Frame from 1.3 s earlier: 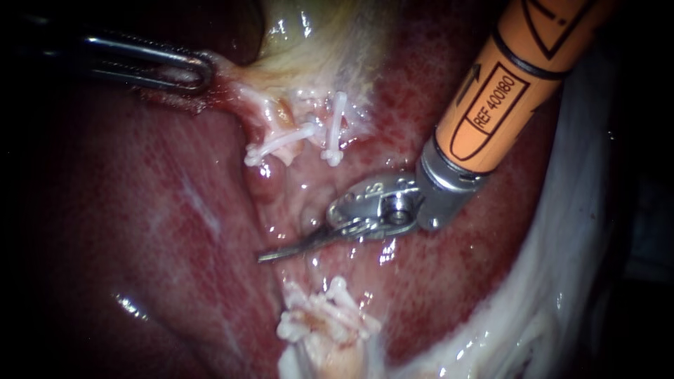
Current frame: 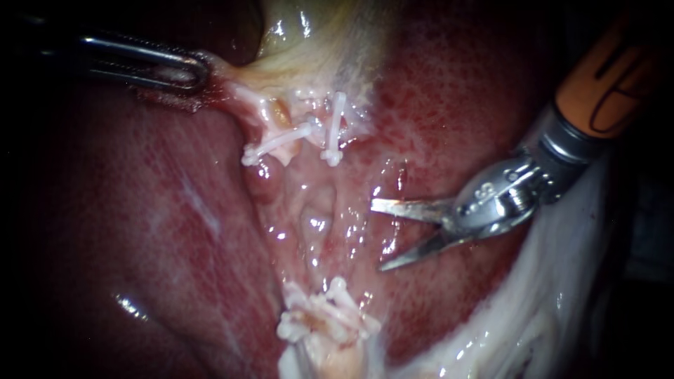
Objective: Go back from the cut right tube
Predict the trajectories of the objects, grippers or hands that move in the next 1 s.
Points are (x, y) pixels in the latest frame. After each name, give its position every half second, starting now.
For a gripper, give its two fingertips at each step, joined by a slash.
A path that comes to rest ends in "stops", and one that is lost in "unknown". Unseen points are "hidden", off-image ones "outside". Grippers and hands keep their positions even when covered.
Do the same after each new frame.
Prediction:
gallbladder with clipped tube stumps: (300, 69) (306, 71) (315, 76)
left gripper: (209, 73)/(199, 104) (219, 77)/(209, 108) (243, 100)/(232, 130)
right gripper: (372, 204)/(379, 268) (404, 197)/(412, 259) (405, 198)/(414, 261)

